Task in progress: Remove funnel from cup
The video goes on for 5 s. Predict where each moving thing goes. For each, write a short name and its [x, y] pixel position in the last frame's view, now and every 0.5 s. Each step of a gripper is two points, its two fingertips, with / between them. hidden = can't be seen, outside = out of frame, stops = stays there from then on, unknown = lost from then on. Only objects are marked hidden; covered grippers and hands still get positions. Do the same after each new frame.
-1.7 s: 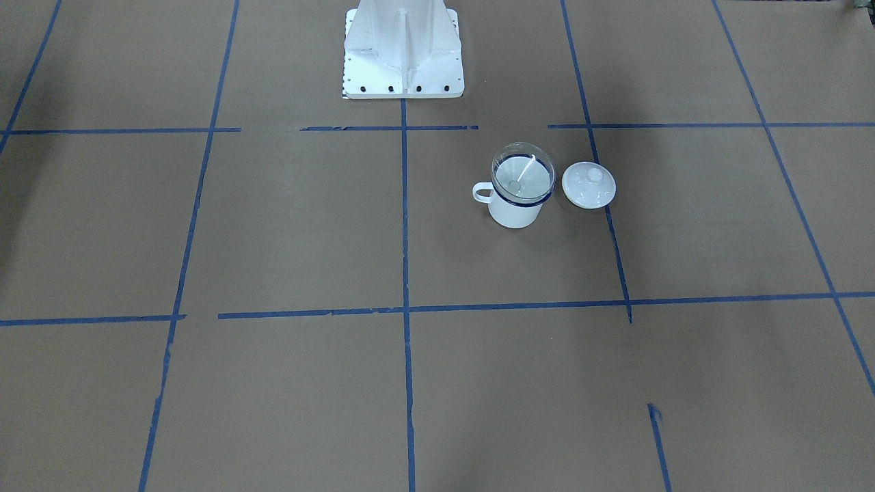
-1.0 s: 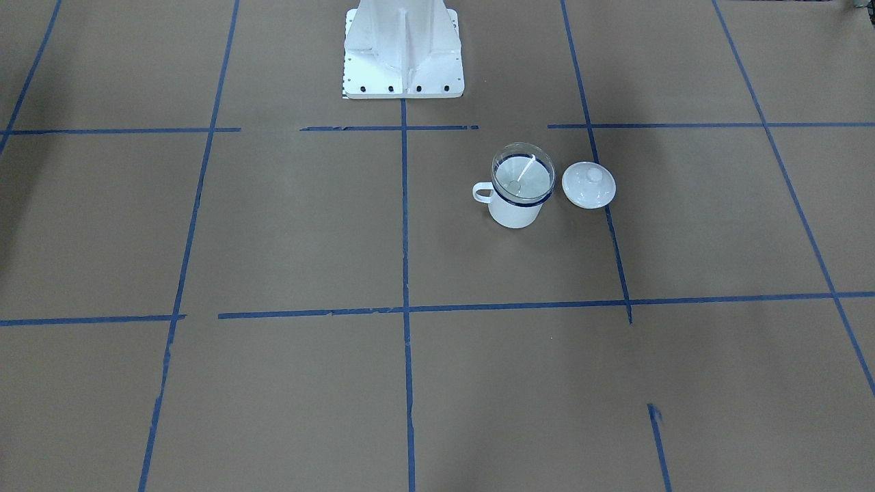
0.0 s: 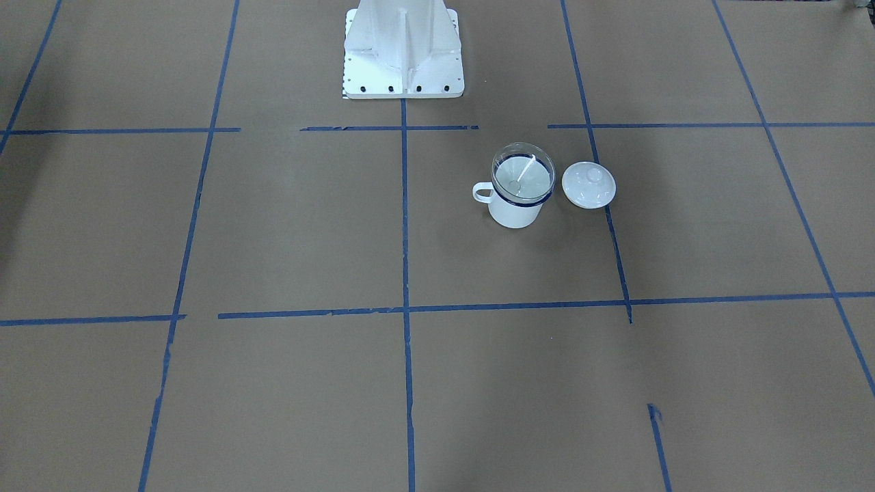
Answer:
clear plastic funnel: [522, 174] [522, 174] [522, 174] [523, 175] [523, 177] [529, 188] [544, 213] [558, 244] [563, 332] [564, 388] [559, 387]
robot's left gripper: [869, 235]/[803, 207] [658, 203]/[605, 186] [542, 167]/[492, 159] [522, 174]/[477, 169] [504, 175]/[486, 173] [504, 167]/[502, 167] [542, 165]/[540, 165] [545, 265]/[544, 266] [565, 375]/[564, 376] [565, 395]/[564, 396] [565, 384]/[557, 396]

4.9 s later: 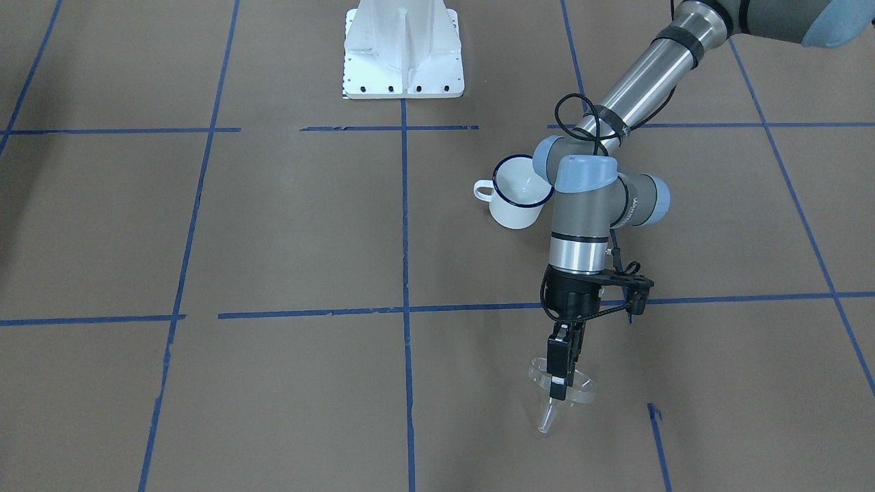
white round lid: hidden hidden [589, 184] [589, 184] [589, 184] [589, 184] [589, 184] [589, 184] [589, 184] [593, 177] [603, 155]
robot's left gripper: [564, 388]/[559, 396] [574, 342]/[550, 352] [623, 247]/[575, 241] [643, 197]/[592, 186] [641, 194]/[594, 188] [626, 188]/[583, 182] [619, 186]/[581, 180] [611, 185]/[583, 180] [608, 183]/[583, 178] [602, 180]/[586, 177] [619, 150]/[602, 146]

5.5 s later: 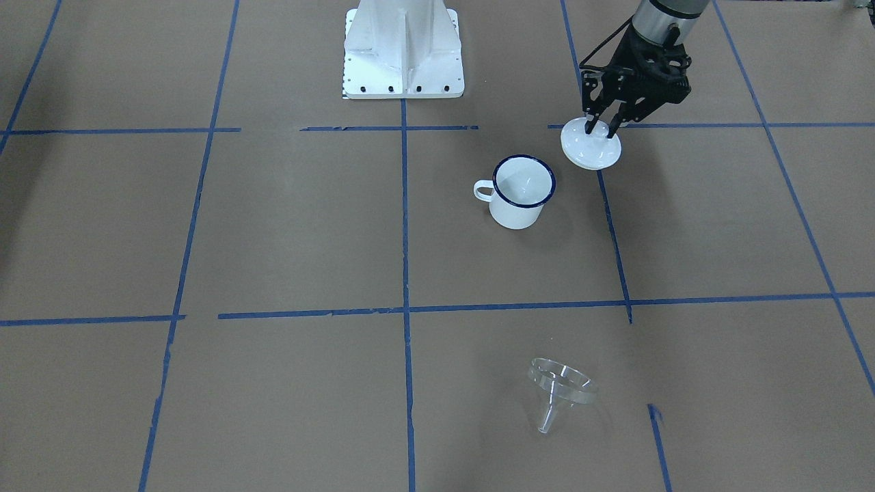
white round lid: [591, 144] [551, 156] [524, 171] [523, 175] stops
robot's left gripper: [603, 137]/[585, 133] [552, 152]/[533, 150] [539, 163]/[520, 162] [538, 166]/[520, 166] [537, 174]/[518, 173] [546, 172]/[511, 171] [567, 163]/[515, 154] [719, 179]/[661, 161] outside/[821, 168] outside outside

